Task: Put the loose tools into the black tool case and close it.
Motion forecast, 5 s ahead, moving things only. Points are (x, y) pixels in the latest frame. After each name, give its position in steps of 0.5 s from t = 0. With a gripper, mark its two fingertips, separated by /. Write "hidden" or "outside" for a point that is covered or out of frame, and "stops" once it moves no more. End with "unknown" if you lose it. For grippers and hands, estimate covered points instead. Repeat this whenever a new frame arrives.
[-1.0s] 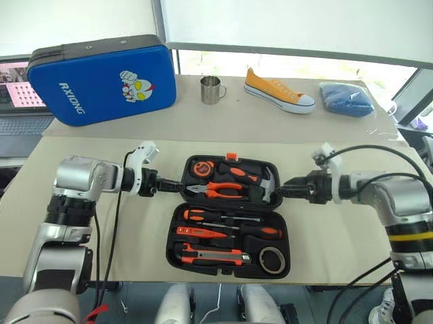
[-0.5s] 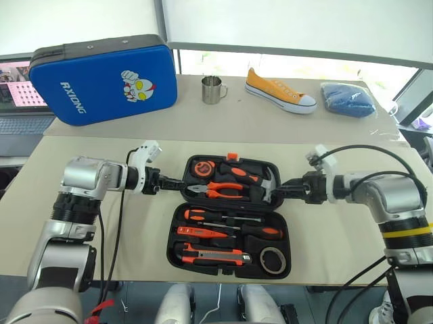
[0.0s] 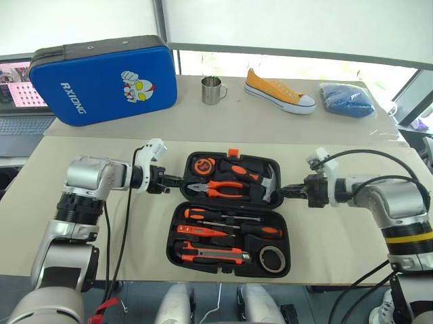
black tool case: (229, 215) (232, 183) (235, 180) (234, 190) (229, 207) (227, 217) (231, 214) (236, 211) stops
left gripper: (187, 181)/(186, 184) (199, 157)/(191, 160) (195, 159)/(192, 162) (189, 166)/(188, 170) (163, 180)/(172, 189) (137, 192)/(157, 207) (159, 189)/(170, 199) (180, 186)/(183, 190) (209, 175)/(208, 178) (228, 198)/(226, 200) (231, 197)/(230, 200)
right gripper: (276, 191)/(278, 194) (279, 167)/(280, 171) (279, 166)/(279, 170) (283, 176)/(280, 179) (291, 201)/(284, 215) (299, 224)/(288, 249) (295, 218)/(289, 233) (291, 212)/(290, 217) (281, 215)/(281, 217) (263, 231)/(264, 234) (259, 236)/(259, 239)

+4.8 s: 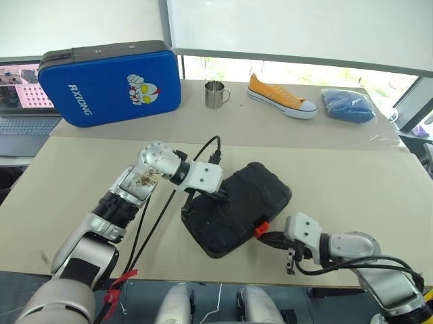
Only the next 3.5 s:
black tool case: (237, 210) (237, 210) (237, 210) (237, 210) (237, 210) (234, 208) (231, 206) (229, 205)
left gripper: (229, 198)/(228, 200) (234, 197)/(233, 200) (235, 197)/(234, 200) (235, 197)/(234, 200) (235, 197)/(234, 200) (239, 198)/(237, 201) (242, 199)/(240, 201) (243, 198)/(242, 201)
right gripper: (258, 236)/(258, 239) (260, 236)/(260, 238) (263, 232)/(264, 235) (267, 234)/(268, 237) (266, 241)/(267, 243) (262, 233)/(263, 235) (259, 225)/(259, 228) (260, 217)/(261, 219)

